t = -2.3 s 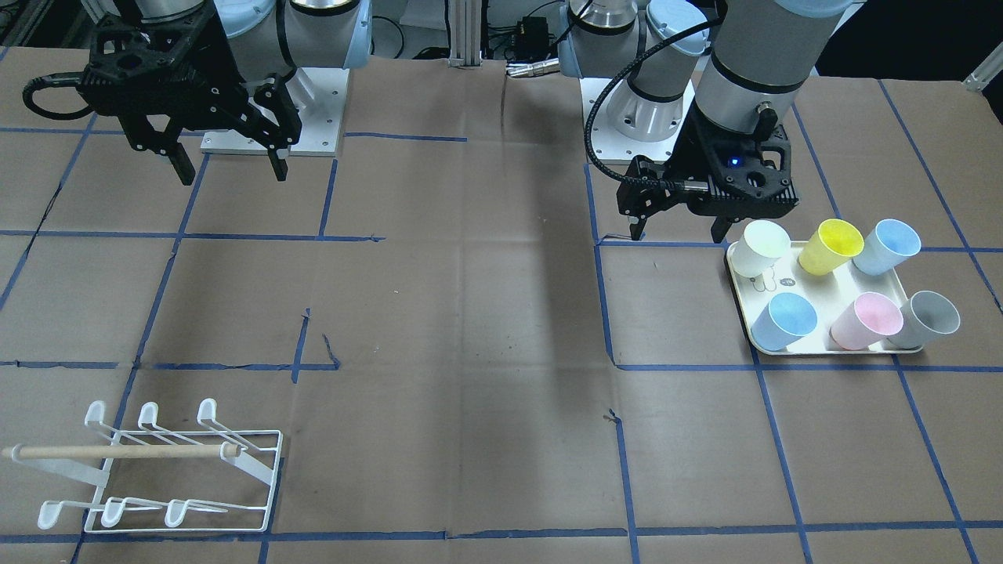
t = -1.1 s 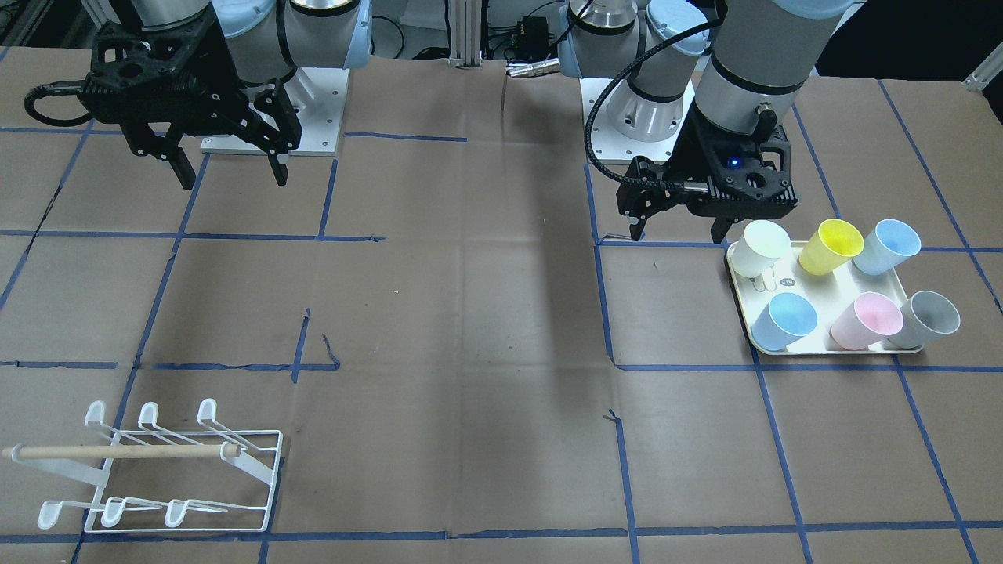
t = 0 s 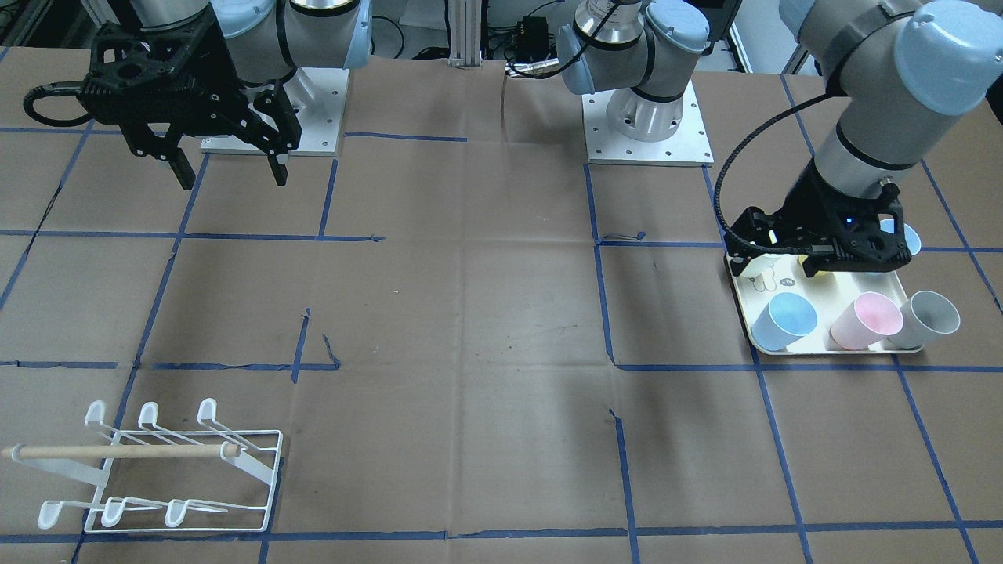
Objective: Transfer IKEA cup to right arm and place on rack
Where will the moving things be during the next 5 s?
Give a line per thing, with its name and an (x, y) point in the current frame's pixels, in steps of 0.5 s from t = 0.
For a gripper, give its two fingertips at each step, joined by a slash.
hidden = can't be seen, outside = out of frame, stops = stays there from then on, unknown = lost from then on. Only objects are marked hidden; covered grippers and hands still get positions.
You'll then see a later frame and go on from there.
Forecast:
light blue cup: (784, 321) (784, 321) (784, 321) (784, 321) (784, 321) (784, 321) (784, 321) (800, 318) (833, 313) (865, 307) (815, 364)
robot's left gripper: (803, 271)/(736, 270) (846, 280)/(783, 279) (840, 303)/(782, 304) (813, 316)/(758, 318) (793, 313)/(741, 315) (784, 311)/(735, 312) (766, 314)/(749, 315) (765, 314)/(763, 314) (800, 300)/(798, 300) (848, 294)/(845, 294) (808, 348)/(805, 347)

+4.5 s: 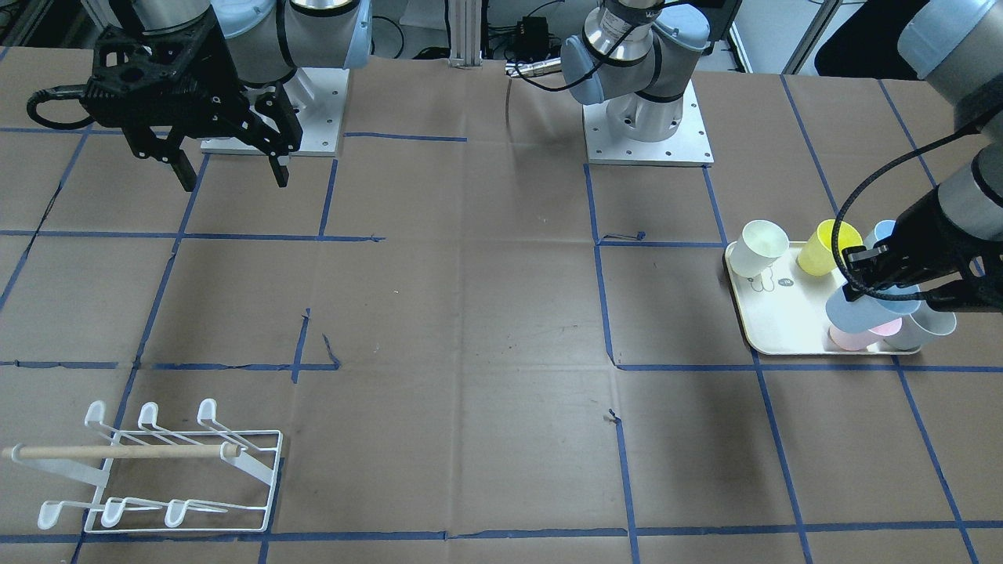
light blue cup: (867, 307) (812, 367) (743, 403) (638, 385) (534, 367) (470, 352) (450, 341) stops
robot's left gripper: (847, 295)/(845, 295) (806, 350)/(803, 350) (713, 383)/(711, 381) (584, 350)/(582, 347) (496, 333)/(494, 330) (458, 313)/(457, 311) (444, 307)/(443, 304) stops
robot's right gripper: (281, 182)/(198, 187) (282, 182)/(199, 187) (281, 182)/(198, 187) (282, 186)/(199, 188) (311, 221)/(247, 216) (329, 193)/(291, 188) (339, 175)/(327, 182) (361, 193)/(359, 197) (362, 229)/(368, 231) (361, 280)/(364, 274) (378, 296)/(376, 290)

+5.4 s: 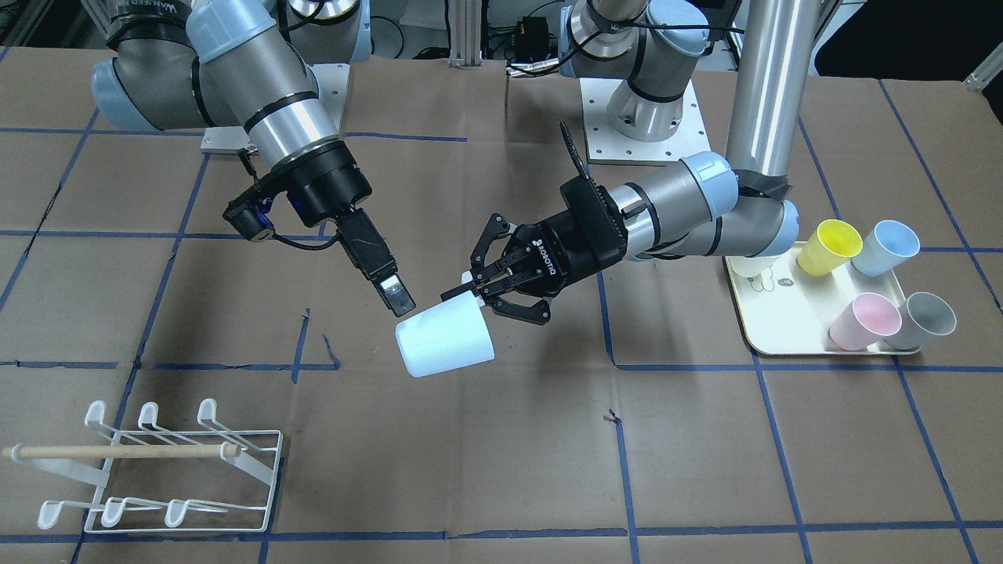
light blue cup: (445, 338) (445, 337) (445, 335) (445, 334) (446, 333) (448, 332) (427, 344) (404, 357) (381, 370) (310, 403) (227, 441)
robot's left gripper: (444, 305)/(442, 303) (444, 305)/(442, 302) (443, 304)/(442, 301) (444, 303)/(442, 300) (444, 302)/(442, 299) (444, 304)/(442, 299) (457, 323)/(439, 286) (501, 329)/(469, 268) (579, 314)/(544, 254) (654, 403)/(605, 356) (692, 431)/(630, 420)
robot's right gripper: (409, 309)/(402, 302) (417, 319)/(408, 311) (428, 337)/(417, 327) (434, 350)/(423, 337) (443, 352)/(432, 342) (445, 352)/(435, 342) (446, 352)/(436, 342) (443, 357)/(433, 347) (394, 386)/(390, 374) (291, 424)/(275, 419) (174, 484)/(125, 482)

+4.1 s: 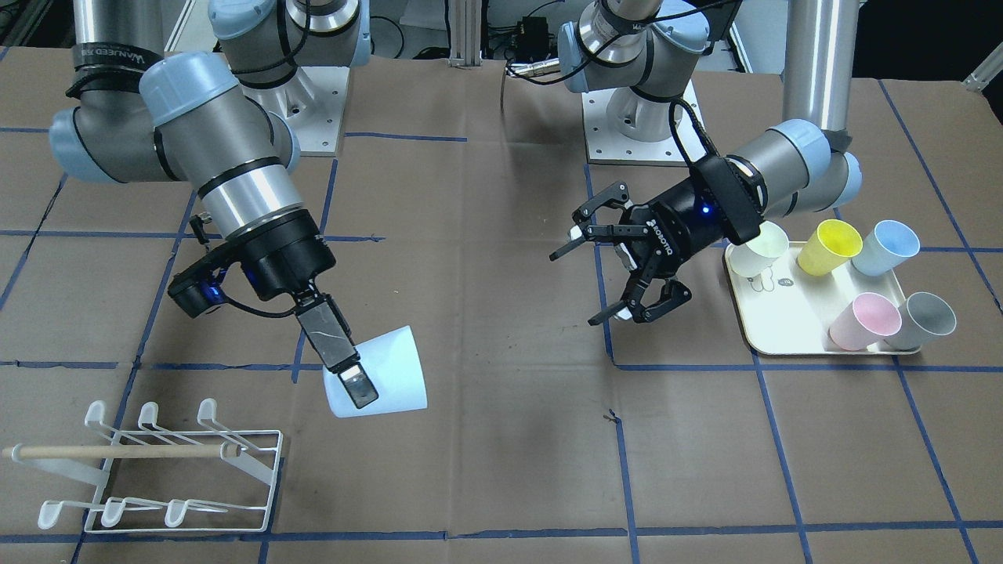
light blue cup: (376, 373) (293, 411) (211, 448) (128, 486) (126, 515) (150, 522) (179, 522) (187, 520) stops
robot's left gripper: (589, 322)/(553, 263) (670, 422)/(618, 382) (692, 416)/(627, 409) (701, 291)/(626, 292) (715, 227)/(638, 227) (708, 204)/(636, 201) (755, 171)/(689, 170) (802, 152)/(742, 155) (804, 172)/(749, 173) (783, 214)/(732, 213) (773, 240)/(725, 239)
robot's right gripper: (376, 394)/(373, 382) (264, 434)/(242, 431) (160, 493)/(107, 490) (132, 517)/(74, 510) (142, 535)/(81, 529) (157, 539)/(97, 533) (175, 535)/(116, 529) (189, 529)/(110, 522) (191, 522)/(106, 521) (235, 473)/(139, 490) (316, 419)/(262, 437)

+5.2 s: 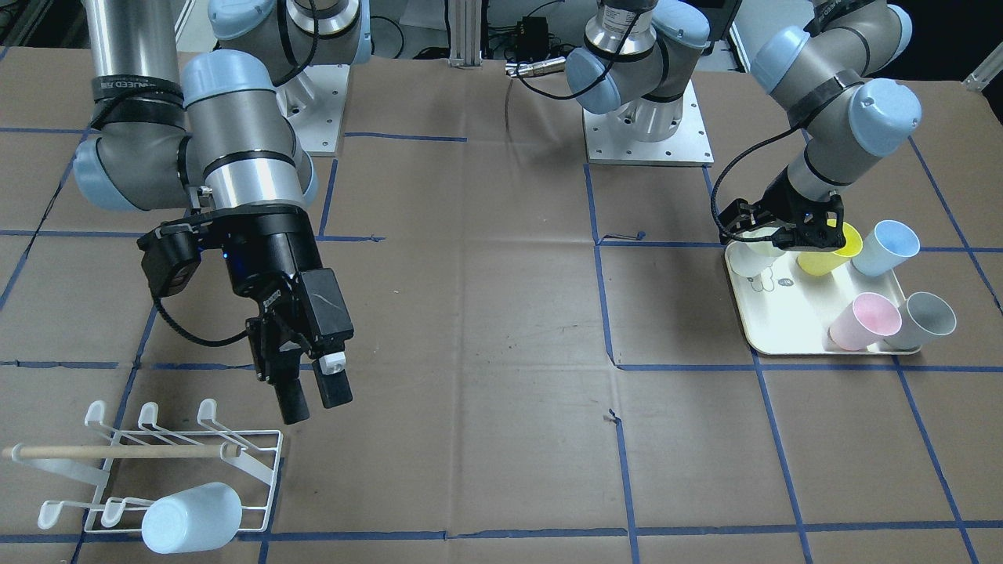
white cup: (760, 248) (776, 251) (791, 254) (815, 259) (881, 269) (821, 328) (722, 397) (634, 385) (546, 372) (497, 362) (462, 354)
robot's left gripper: (770, 241)/(723, 240) (769, 238)/(726, 238) (753, 241)/(749, 241) (808, 239)/(806, 239) (880, 255)/(878, 255) (832, 322)/(830, 322) (719, 356)/(718, 354) (600, 352)/(599, 350) (543, 341)/(542, 339) (484, 319)/(484, 317) (468, 318)/(467, 317)
robot's right gripper: (340, 394)/(309, 411) (356, 354)/(349, 372) (354, 334)/(351, 354) (353, 331)/(350, 352) (353, 333)/(349, 353) (355, 334)/(352, 354) (356, 334)/(353, 353) (352, 338)/(359, 352) (353, 342)/(361, 355) (360, 347)/(367, 358) (398, 336)/(398, 346)

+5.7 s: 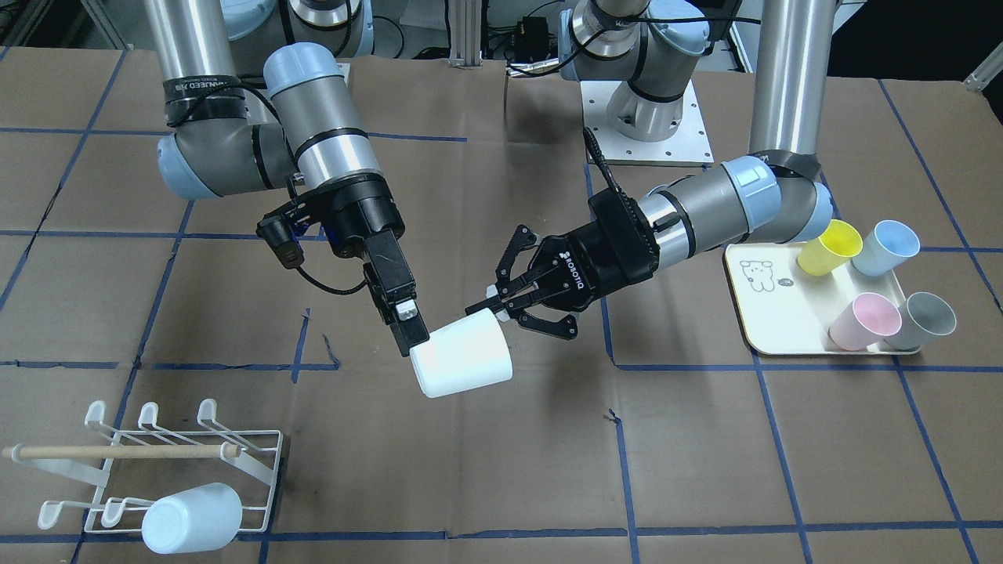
robot's left gripper: (467, 319)/(467, 317) (468, 320)/(467, 318) (468, 320)/(467, 318) (468, 318)/(467, 316) (468, 317)/(467, 315) (468, 317)/(467, 315) (468, 316)/(467, 314) (468, 316)/(467, 314) (478, 331)/(466, 307) (516, 353)/(481, 287) (623, 361)/(579, 282)
robot's right gripper: (417, 339)/(413, 348) (431, 354)/(425, 362) (443, 366)/(435, 372) (446, 368)/(438, 373) (448, 370)/(439, 374) (448, 370)/(440, 374) (452, 373)/(443, 378) (456, 379)/(449, 381) stops

